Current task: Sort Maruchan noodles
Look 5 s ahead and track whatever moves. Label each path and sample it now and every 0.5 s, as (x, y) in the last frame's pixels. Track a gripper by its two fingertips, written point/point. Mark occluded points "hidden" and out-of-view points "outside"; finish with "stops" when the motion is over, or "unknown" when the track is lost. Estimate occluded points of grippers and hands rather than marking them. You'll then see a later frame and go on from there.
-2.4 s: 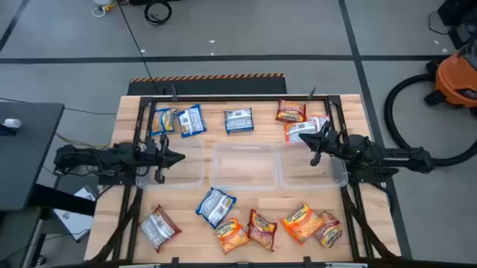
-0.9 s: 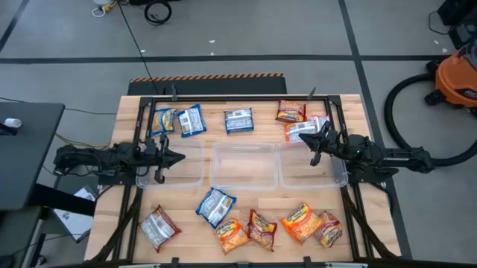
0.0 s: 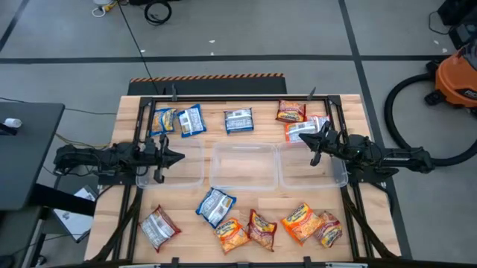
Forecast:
robot's left gripper: (185, 156)/(185, 157) (177, 151)/(177, 152) (188, 129)/(188, 130) (170, 115)/(174, 118) (189, 112)/(196, 114) (186, 107)/(193, 109) (190, 108)/(196, 110) (195, 109)/(199, 112) (197, 111)/(200, 115) (196, 114)/(197, 117) (192, 115)/(192, 115)

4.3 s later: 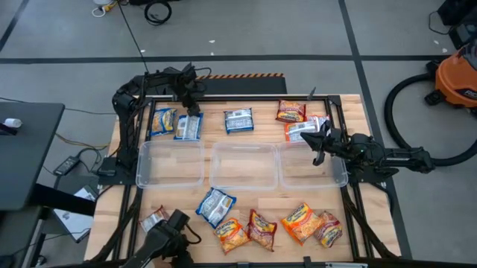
blue noodle packet with white label: (189, 126) (189, 126) (187, 127) (183, 127) (182, 137) (183, 153) (185, 168) (178, 174) (173, 168) (165, 168) (156, 170)
robot's left gripper: (197, 114)/(199, 117) (195, 115)/(195, 115) (190, 113)/(190, 113) (183, 121)/(183, 121) (183, 114)/(183, 114) (191, 135)/(191, 135) (188, 155)/(188, 155) (173, 152)/(173, 152) (164, 145)/(164, 145) (164, 142)/(164, 142) (157, 155)/(157, 155)

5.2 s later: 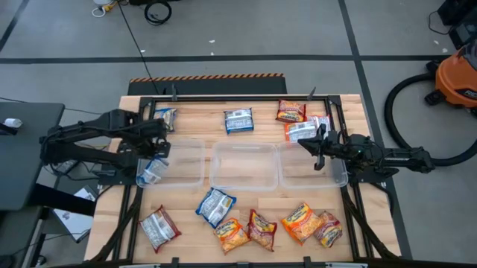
blue and yellow noodle packet: (162, 121) (162, 121) (162, 121) (162, 121) (162, 121) (162, 121) (162, 121) (162, 121) (161, 121) (166, 120) (192, 106)
robot's left gripper: (152, 159)/(152, 159) (146, 160)/(146, 160) (145, 157)/(147, 157) (143, 157)/(150, 159) (162, 122)/(168, 122) (172, 113)/(178, 113) (175, 121)/(181, 120) (164, 129)/(173, 128) (164, 133)/(172, 133) (169, 132)/(169, 132) (179, 110)/(180, 110)
robot's right gripper: (298, 140)/(298, 140) (298, 141)/(298, 140) (298, 141)/(298, 140) (298, 141)/(298, 140) (298, 140)/(298, 139) (308, 130)/(308, 129) (311, 129)/(310, 128) (307, 134)/(307, 134) stops

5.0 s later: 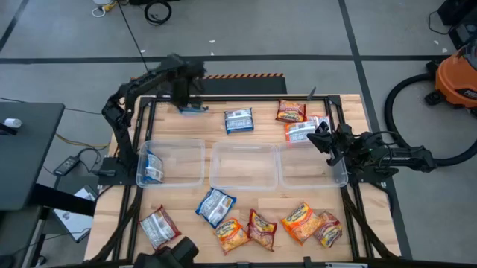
blue and yellow noodle packet: (192, 106) (194, 89) (191, 115) (194, 134) (181, 147) (174, 159) (177, 165) (183, 164) (188, 159) (197, 153) (209, 148)
robot's left gripper: (179, 110)/(180, 110) (182, 90)/(182, 90) (186, 103)/(186, 103) (184, 124)/(184, 124) (170, 136)/(171, 137) (166, 147)/(166, 147) (170, 155)/(170, 155) (178, 154)/(178, 154) (184, 147)/(184, 148) (188, 147)/(188, 149) (190, 136)/(191, 150)
robot's right gripper: (307, 134)/(307, 134) (307, 133)/(307, 133) (308, 133)/(307, 132) (311, 132)/(311, 132) (294, 144)/(294, 144) (248, 158)/(248, 157) (209, 161)/(210, 157) (204, 157)/(205, 149) (204, 159)/(204, 151) (205, 157)/(205, 157) (219, 150)/(219, 149)

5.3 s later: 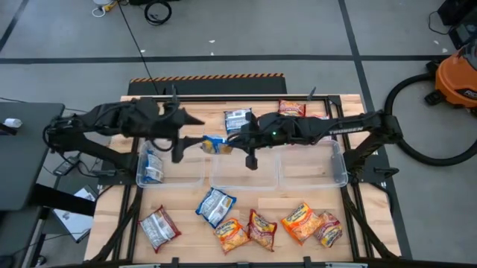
blue and yellow noodle packet: (216, 145) (219, 148) (219, 148) (207, 147) (187, 145) (177, 146) (175, 151) (182, 155) (192, 156) (190, 162) (185, 165)
robot's left gripper: (205, 124)/(207, 139) (224, 133)/(225, 148) (222, 138)/(222, 148) (220, 141)/(220, 141) (184, 133)/(184, 133) (176, 148)/(176, 148) (171, 150)/(171, 150) (180, 153)/(180, 153) (190, 154)/(190, 154) (189, 163)/(192, 163) (195, 166)/(200, 167)
robot's right gripper: (228, 144)/(228, 143) (228, 144)/(228, 143) (228, 146)/(228, 145) (228, 145)/(229, 140) (240, 129)/(242, 119) (243, 132)/(245, 123) (244, 144)/(246, 135) stops

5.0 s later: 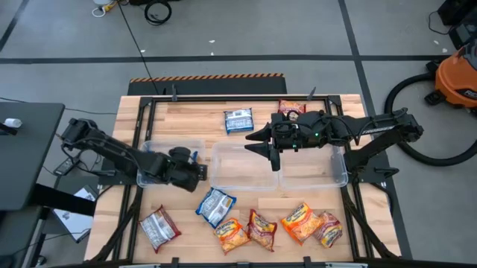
robot's left gripper: (195, 166)/(200, 167) (197, 164)/(203, 166) (194, 161)/(201, 163) (167, 160)/(176, 162) (166, 165)/(173, 167) (175, 168)/(180, 172) (176, 166)/(183, 172) (193, 169)/(198, 175) (184, 163)/(189, 169) (180, 166)/(187, 169) (180, 164)/(187, 167)

